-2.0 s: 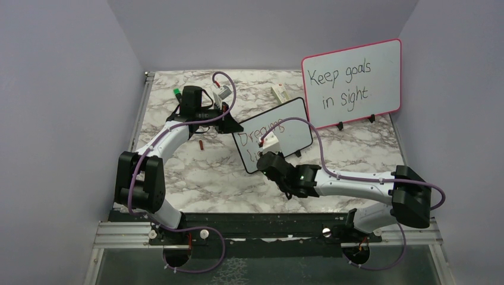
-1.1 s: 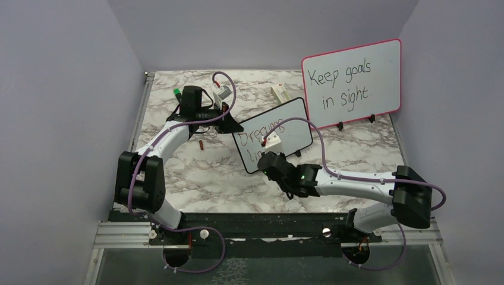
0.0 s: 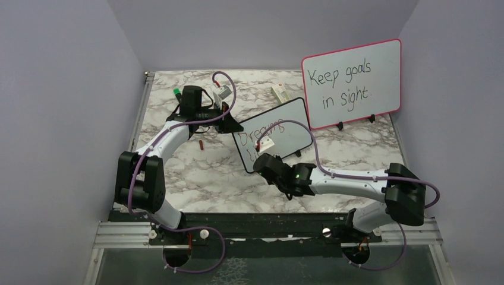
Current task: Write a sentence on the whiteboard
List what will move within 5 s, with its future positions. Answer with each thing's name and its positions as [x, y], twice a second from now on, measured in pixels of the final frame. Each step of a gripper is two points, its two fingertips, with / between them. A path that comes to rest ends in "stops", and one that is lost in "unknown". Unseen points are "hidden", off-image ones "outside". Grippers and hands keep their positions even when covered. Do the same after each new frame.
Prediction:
robot's right gripper: [267, 169]/[269, 168] [264, 166]/[266, 165] [269, 157]/[271, 156] [268, 154]/[270, 153] [268, 153]/[270, 152] [269, 158]/[272, 157] [270, 162]/[272, 161] [270, 162]/[272, 162] [270, 160]/[272, 159] [271, 157]/[273, 156] [273, 157]/[275, 156]

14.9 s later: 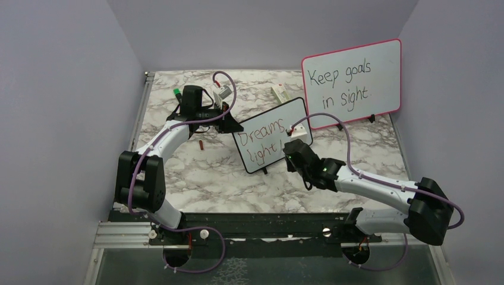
red whiteboard marker: [287, 152] [288, 152] [291, 148] [290, 146] [292, 146] [294, 147] [293, 148] [293, 148] [295, 147] stops
robot's right gripper: [287, 156]/[289, 156] [288, 157]/[290, 156] [288, 149]/[290, 149] [288, 148]/[290, 147] [289, 147]/[291, 146] [292, 150]/[294, 150] [290, 152]/[292, 151] [288, 153]/[290, 153] [292, 150]/[294, 149] [295, 145]/[297, 145] [295, 145]/[297, 144]

